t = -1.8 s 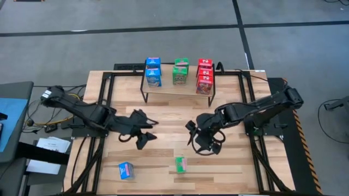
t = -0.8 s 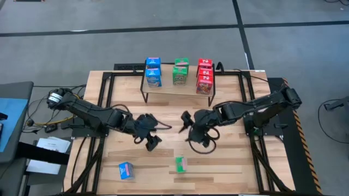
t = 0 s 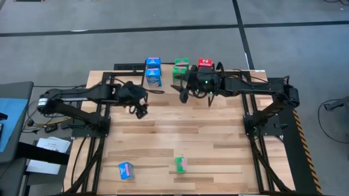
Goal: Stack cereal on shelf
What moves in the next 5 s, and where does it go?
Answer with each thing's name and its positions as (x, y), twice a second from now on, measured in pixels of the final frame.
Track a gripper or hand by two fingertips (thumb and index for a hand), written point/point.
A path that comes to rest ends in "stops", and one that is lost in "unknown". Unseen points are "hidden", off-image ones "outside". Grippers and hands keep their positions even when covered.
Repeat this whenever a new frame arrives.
green cereal box: (181, 164) (181, 164) (181, 164) (181, 164) (181, 164) (181, 164) (181, 164) (178, 165) (170, 164) (163, 161) (163, 161)
human hand: outside outside outside outside outside outside (325, 83)/(324, 89) (320, 45)/(322, 51) (320, 32)/(323, 38) outside outside
robot's left gripper: (144, 95)/(149, 105) (139, 107)/(142, 116) (135, 114)/(136, 124) (133, 114)/(135, 124) (132, 115)/(133, 124) (132, 114)/(134, 124) (132, 114)/(134, 123) (132, 114)/(134, 123) (132, 113)/(134, 122) (131, 116)/(132, 126) (131, 117)/(132, 126)
robot's right gripper: (171, 87)/(174, 78) (170, 104)/(174, 100) (172, 128)/(177, 127) (169, 151)/(175, 151) (170, 167)/(177, 167) (176, 165)/(184, 165) (179, 162)/(189, 162) (177, 165)/(186, 165) (173, 167)/(182, 166) (171, 166)/(178, 163) (168, 160)/(175, 157)

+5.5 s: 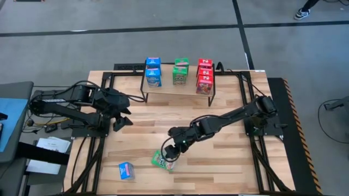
robot's right gripper: (166, 158)/(172, 154) (161, 154)/(167, 151) (158, 141)/(164, 138) (161, 146)/(167, 142) (164, 159)/(171, 150) (167, 163)/(173, 151) (167, 165)/(174, 154) (169, 164)/(175, 153) (169, 164)/(175, 153) (170, 163)/(176, 155) (171, 161)/(174, 158)

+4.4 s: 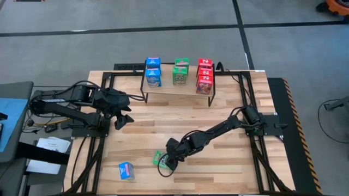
green cereal box: (164, 161) (164, 160) (164, 158) (161, 155) (162, 136) (172, 110) (176, 96) (177, 90) (177, 84) stops
orange shop vacuum: (338, 5) (338, 5) (338, 5) (338, 5) (338, 5) (338, 5) (338, 6) (337, 7) (336, 9) (322, 18) (309, 28)
robot's right gripper: (169, 164)/(176, 155) (171, 161)/(175, 158) (171, 159)/(173, 157) (170, 156)/(170, 156) (170, 138)/(170, 138) (178, 113)/(178, 113) (187, 100)/(187, 100) (187, 93)/(187, 93) (183, 89)/(183, 89) (181, 89)/(182, 88) (180, 90)/(184, 89)

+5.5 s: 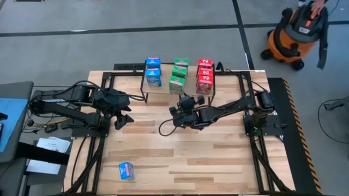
orange shop vacuum: (296, 38) (294, 60) (300, 90) (311, 128) (318, 152) (321, 163) hidden hidden hidden hidden hidden
human hand: (318, 14)/(312, 18) (315, 41)/(310, 44) (324, 78)/(319, 78) (340, 121)/(336, 120) (348, 142)/(345, 142) outside outside outside outside outside outside
robot's right gripper: (180, 94)/(184, 92) (179, 101)/(184, 99) (164, 101)/(167, 98) (164, 95)/(168, 92) (170, 96)/(173, 93) (174, 94)/(178, 92) (174, 95)/(178, 92) (161, 98)/(165, 95) (161, 90)/(165, 88) (166, 86)/(170, 84) (162, 90)/(166, 88)

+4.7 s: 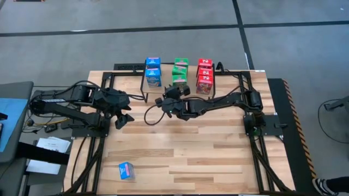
robot's left gripper: (132, 109)/(134, 119) (132, 109)/(134, 119) (132, 109)/(134, 119) (132, 108)/(135, 118) (132, 112)/(134, 121) (127, 122)/(132, 128) (124, 130)/(132, 135) (122, 148)/(131, 152) (122, 159)/(133, 161) (119, 164)/(130, 165) (121, 166)/(132, 167)
robot's right gripper: (166, 86)/(170, 84) (158, 94)/(162, 91) (152, 94)/(156, 90) (151, 90)/(156, 86) (160, 83)/(166, 79) (173, 78)/(178, 75) (182, 70)/(188, 66) (187, 64)/(193, 60) (187, 65)/(192, 61) (187, 68)/(192, 64) (187, 70)/(192, 66)

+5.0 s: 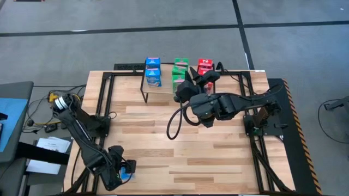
blue cereal box: (127, 171) (127, 171) (127, 171) (131, 166) (140, 152) (141, 131) (141, 107) (144, 95) (148, 89) stops
robot's left gripper: (121, 166)/(132, 167) (123, 167)/(134, 168) (125, 167)/(132, 168) (127, 167)/(133, 168) (137, 150)/(142, 153) (140, 123)/(143, 127) (137, 101)/(139, 106) (140, 89)/(142, 96) (143, 84)/(145, 91) (147, 85)/(148, 92) (145, 87)/(146, 94)
robot's right gripper: (187, 70)/(192, 66) (187, 70)/(192, 66) (187, 70)/(192, 66) (187, 70)/(192, 66) (187, 70)/(192, 66) (187, 70)/(192, 66) (187, 70)/(192, 66) (186, 70)/(192, 67) (184, 70)/(190, 67) (177, 67)/(183, 63) (174, 69)/(182, 63)

